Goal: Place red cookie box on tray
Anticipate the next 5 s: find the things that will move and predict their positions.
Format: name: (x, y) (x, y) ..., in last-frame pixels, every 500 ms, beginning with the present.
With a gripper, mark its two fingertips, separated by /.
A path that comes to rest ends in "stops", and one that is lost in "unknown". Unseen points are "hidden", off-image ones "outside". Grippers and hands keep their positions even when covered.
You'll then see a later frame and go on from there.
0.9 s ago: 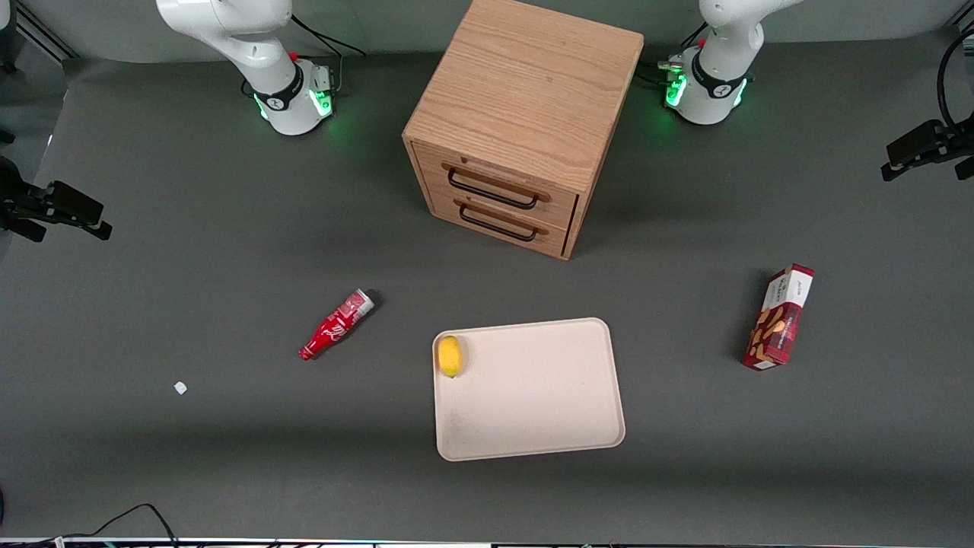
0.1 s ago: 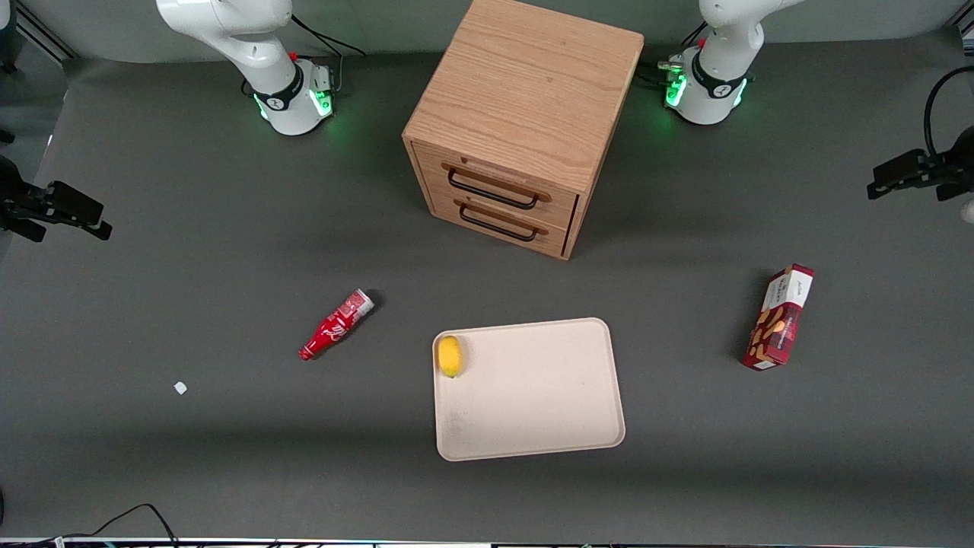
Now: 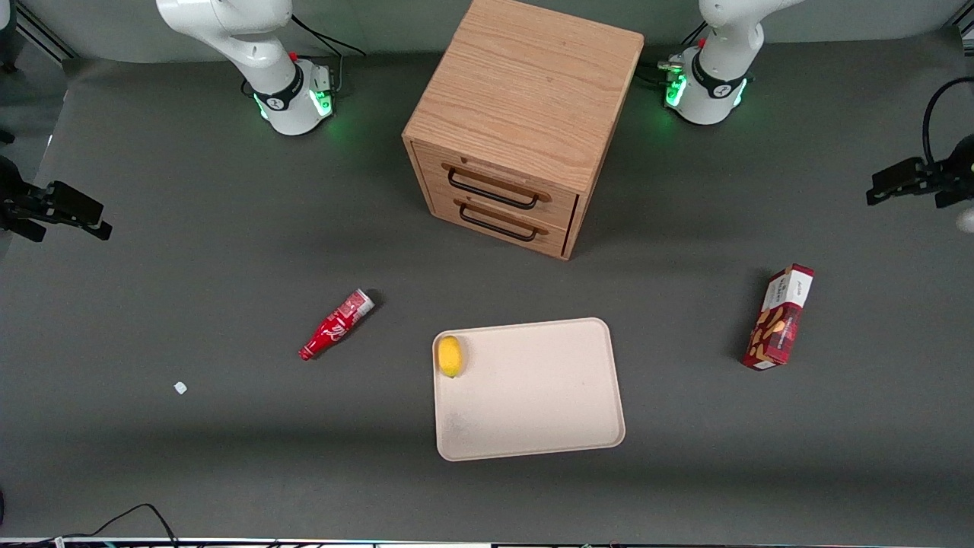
red cookie box: (779, 317) (779, 317) (779, 317) (779, 317) (779, 317) (779, 317) (788, 317) (805, 312) (776, 314) (672, 346) (614, 366)
gripper: (871, 200)/(934, 203) (824, 267)/(878, 277) (795, 299)/(845, 313) (764, 318)/(809, 334) (759, 314)/(802, 329) (767, 317)/(788, 325) (770, 320)/(780, 323) (805, 313)/(814, 316) (774, 320)/(784, 321) (646, 358)/(655, 357) (606, 372)/(614, 371)

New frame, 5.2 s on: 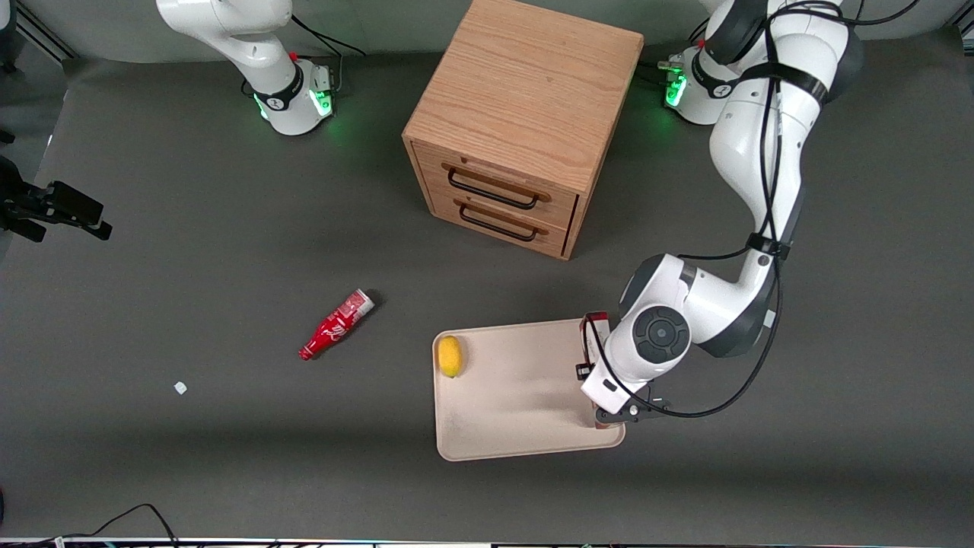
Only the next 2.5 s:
gripper: (600, 376)/(607, 375) (597, 377)/(605, 376) (585, 381)/(618, 377) (631, 394)/(677, 384) (791, 330)/(844, 321) (858, 234)/(923, 225)

